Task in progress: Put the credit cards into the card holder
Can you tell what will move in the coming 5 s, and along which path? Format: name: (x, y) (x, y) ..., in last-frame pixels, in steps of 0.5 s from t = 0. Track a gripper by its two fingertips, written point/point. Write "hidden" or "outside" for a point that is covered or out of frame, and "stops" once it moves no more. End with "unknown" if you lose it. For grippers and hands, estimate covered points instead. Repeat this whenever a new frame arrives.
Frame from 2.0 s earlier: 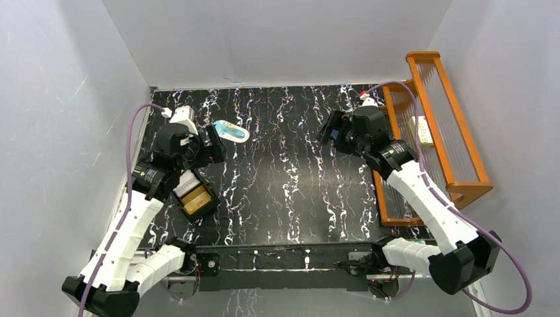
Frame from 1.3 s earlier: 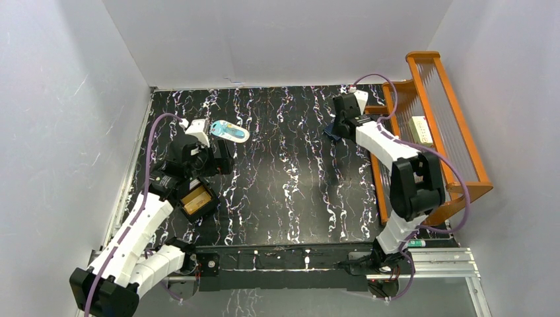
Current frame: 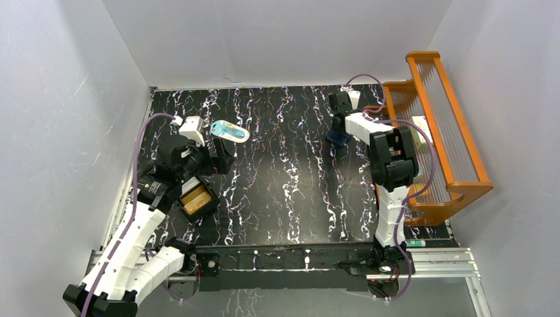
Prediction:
blue card holder: (338, 137) (320, 161) (296, 177) (280, 176) (271, 181) (267, 184) (264, 186) (266, 188) (271, 195) (271, 203) (272, 203)
robot's left gripper: (208, 157)/(233, 157) (215, 162)/(236, 161) (237, 170)/(252, 166) (254, 174)/(265, 165) (264, 169)/(265, 167) (260, 174)/(261, 173) (260, 173)/(262, 172) (261, 172)/(262, 171) (263, 174)/(265, 173) (247, 188)/(262, 181) (249, 189)/(264, 183)
robot's right gripper: (343, 130)/(343, 130) (321, 154)/(321, 154) (297, 171)/(297, 171) (280, 167)/(280, 167) (271, 171)/(271, 171) (278, 172)/(281, 172) (263, 185)/(273, 184) (271, 181)/(271, 181) (291, 183)/(291, 183) (282, 193)/(282, 193) (273, 184)/(273, 184)

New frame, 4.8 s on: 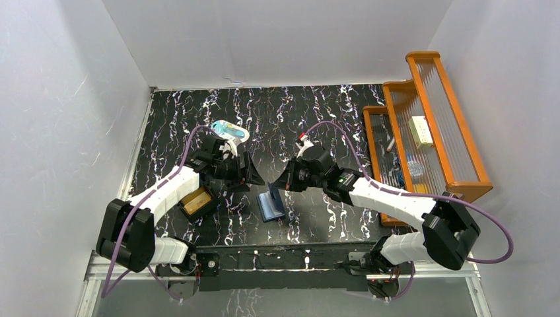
blue card holder: (272, 203) (271, 202) (275, 201) (276, 200) (280, 198) (262, 183) (224, 146) (191, 145) (190, 147) (197, 151) (224, 153)
black card box: (193, 194) (193, 194) (193, 194) (193, 194) (193, 194) (193, 194) (193, 194) (193, 194) (193, 194) (206, 185) (267, 166)
gold credit card: (198, 202) (198, 202) (198, 202) (198, 202) (198, 202) (198, 202) (198, 202) (198, 202) (198, 202) (209, 194) (268, 173)
robot's left gripper: (249, 189)/(264, 183) (250, 192)/(262, 187) (253, 199)/(266, 194) (261, 200)/(265, 198) (265, 195)/(266, 195) (248, 178)/(249, 177) (202, 149)/(203, 148) (175, 154)/(176, 153) (175, 154)/(177, 153) (185, 156)/(187, 156) (220, 156)/(221, 156)
robot's right gripper: (273, 184)/(273, 184) (291, 184)/(291, 184) (309, 194)/(309, 194) (310, 195)/(310, 195) (307, 191)/(314, 192) (289, 178)/(299, 179) (247, 188)/(258, 186) (209, 195)/(220, 191) (210, 192)/(213, 190) (229, 183)/(231, 182) (304, 165)/(307, 166)

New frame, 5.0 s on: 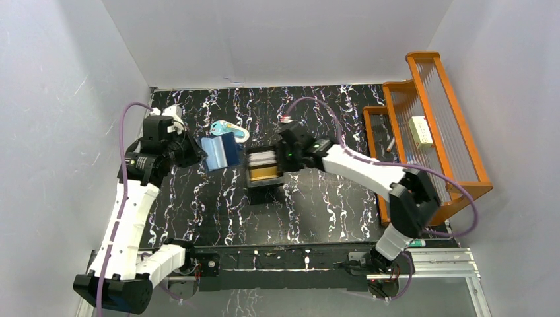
blue card holder: (221, 151) (257, 175) (270, 192) (270, 196) stops
black card box: (263, 166) (314, 164) (317, 169) (318, 170) (318, 170) (318, 171) (319, 169) (320, 168) stops
gold credit card: (264, 173) (312, 173) (314, 178) (314, 179) (315, 179) (315, 179) (316, 178) (317, 175) (318, 172) (319, 168) (295, 162)
robot's left gripper: (205, 154)/(206, 154) (241, 176)/(242, 175) (255, 190)/(256, 189) (255, 194)/(256, 194) stops
robot's right gripper: (278, 169)/(281, 169) (329, 174)/(331, 174) (328, 183)/(331, 184) (321, 171)/(333, 172) (315, 165)/(326, 155) (319, 172)/(327, 157) (323, 165)/(329, 156) (325, 162)/(328, 157) (326, 158)/(326, 158) (317, 154)/(317, 154) (287, 169)/(287, 169)

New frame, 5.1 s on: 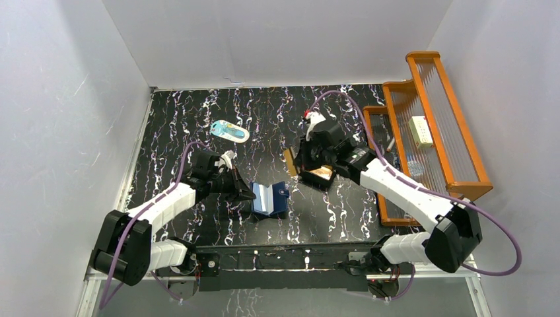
blue card holder: (270, 199) (270, 200) (270, 203) (270, 205) (270, 207) (271, 208) (271, 209) (272, 209) stops
gold credit card: (291, 161) (270, 192) (269, 200) (274, 203) (278, 206) stops
robot's left gripper: (254, 197)/(255, 196) (255, 199)/(256, 198) (254, 201)/(255, 200) (251, 205)/(253, 204) (246, 210)/(249, 209) (250, 209)/(258, 204) (254, 209)/(255, 208) (253, 212)/(254, 211) stops
robot's right gripper: (294, 163)/(294, 163) (272, 192)/(272, 192) (266, 200)/(266, 200) (279, 203)/(279, 203) (284, 207)/(284, 207) (284, 209)/(284, 209) (286, 208)/(286, 208) (286, 208)/(286, 208) (283, 208)/(283, 208) stops

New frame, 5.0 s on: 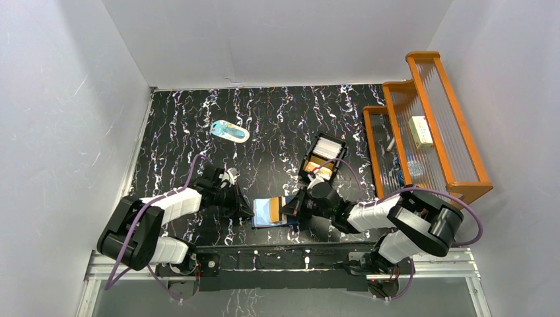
robot's right gripper: (280, 209)/(280, 209) (284, 209)/(284, 209) (281, 211)/(281, 211) (278, 212)/(278, 212) (275, 208)/(278, 209) (278, 208)/(281, 208) (273, 208)/(279, 209) (270, 210)/(276, 211) (268, 210)/(276, 211) (268, 212)/(273, 212) (274, 211)/(279, 212)

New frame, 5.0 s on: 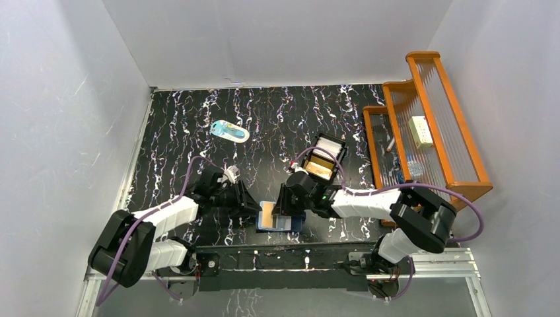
robot's left gripper: (256, 212)/(261, 209) (260, 210)/(266, 204) (267, 210)/(270, 208) (269, 212)/(270, 211) (269, 208)/(270, 207) (264, 209)/(265, 209) (260, 205)/(262, 205) (267, 206)/(269, 205) (271, 207)/(272, 207) (274, 207)/(276, 207) (277, 207)/(278, 206)
robot's right gripper: (273, 211)/(278, 212) (279, 213)/(282, 213) (280, 213)/(282, 214) (280, 214)/(282, 214) (275, 213)/(278, 213) (273, 212)/(279, 212) (275, 210)/(279, 210) (273, 209)/(277, 209) (273, 208)/(279, 208) (282, 204)/(290, 204) (296, 197)/(305, 197)

